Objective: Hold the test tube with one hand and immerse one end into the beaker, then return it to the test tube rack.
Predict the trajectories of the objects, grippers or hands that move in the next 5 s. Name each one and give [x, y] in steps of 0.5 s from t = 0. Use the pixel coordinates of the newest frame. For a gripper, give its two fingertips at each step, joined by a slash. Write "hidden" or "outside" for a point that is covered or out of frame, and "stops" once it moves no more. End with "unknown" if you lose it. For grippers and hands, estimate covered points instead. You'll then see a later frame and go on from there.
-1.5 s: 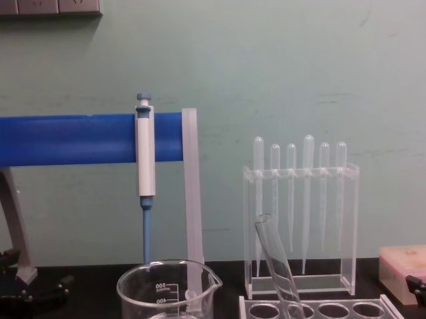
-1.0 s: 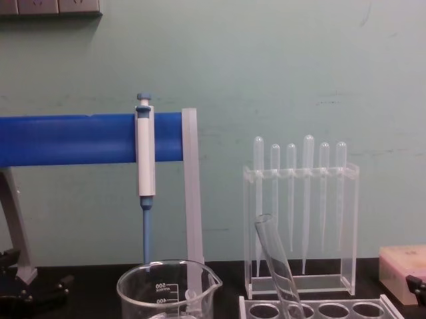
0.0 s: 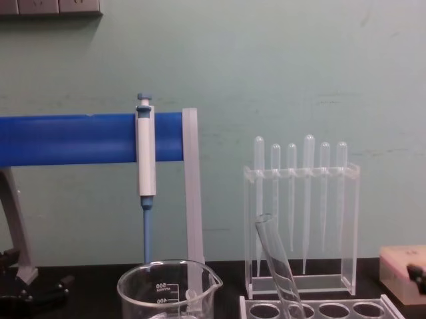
glass test tube: [282, 280] [282, 280] [282, 280] [282, 280] [282, 280] [282, 280] [282, 280] [282, 280] [282, 280] [285, 278] [293, 269]
robot's right gripper: [413, 273]/outside [406, 238]/outside [400, 269]/[404, 222] [353, 298]/[349, 246] [311, 301]/[312, 251] [283, 294]/[287, 248] [267, 293]/[272, 248] [264, 295]/[270, 249] [264, 284]/[268, 256] [268, 274]/[269, 263] [274, 259]/[276, 249]

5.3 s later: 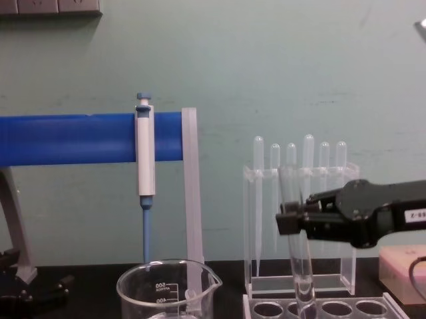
glass test tube: [300, 250] [299, 210] [267, 163] [214, 133] [174, 153] [176, 201] [178, 236] [182, 259] [182, 263] [182, 268] [181, 268]
robot's right gripper: [282, 226]/[285, 217] [286, 177]/[290, 170] [254, 129]/[259, 124] [203, 97]/[209, 93] [163, 113]/[169, 109] [163, 164]/[169, 158] [166, 206]/[172, 198] [169, 233]/[175, 225] [171, 241]/[178, 233] [169, 246]/[175, 237] [167, 246]/[173, 237]

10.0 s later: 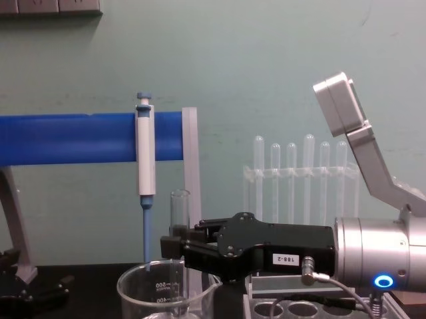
glass test tube: [180, 267] [180, 267] [180, 267] [180, 267] [180, 267] [180, 267] [180, 267] [180, 267] [180, 267] [178, 257] [182, 214]
robot's right gripper: [167, 246]/[173, 237] [167, 246]/[173, 237] [167, 246]/[173, 236] [167, 246]/[173, 237] [167, 246]/[173, 236] [167, 246]/[173, 236] [167, 246]/[173, 237] [167, 246]/[173, 236] [167, 246]/[173, 236] [166, 234]/[172, 225] [169, 183]/[175, 175]

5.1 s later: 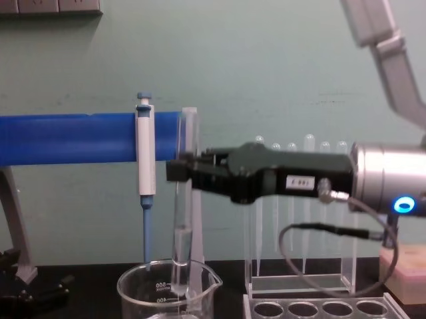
glass test tube: [184, 203] [232, 171] [282, 167] [316, 203] [316, 227] [313, 242] [315, 256] [316, 270] [316, 279] [315, 283] [318, 286]
robot's right gripper: [173, 171]/[179, 164] [214, 115]/[219, 109] [278, 134]/[283, 128] [309, 172]/[313, 164] [306, 197]/[311, 188] [303, 210]/[307, 201] [305, 234]/[310, 225] [308, 251]/[312, 242] [305, 260]/[309, 250] [303, 264]/[307, 254] [300, 266]/[308, 249]

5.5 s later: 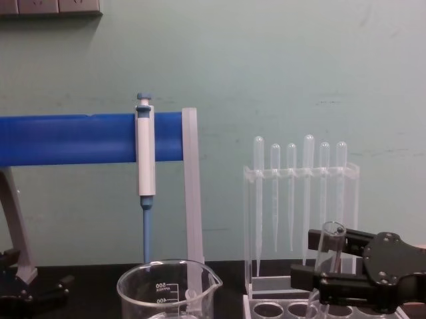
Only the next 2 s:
robot's right gripper: [296, 276]/[312, 241] [293, 271]/[312, 228] [294, 213]/[315, 172] [345, 179]/[383, 157] [361, 233]/[406, 216]

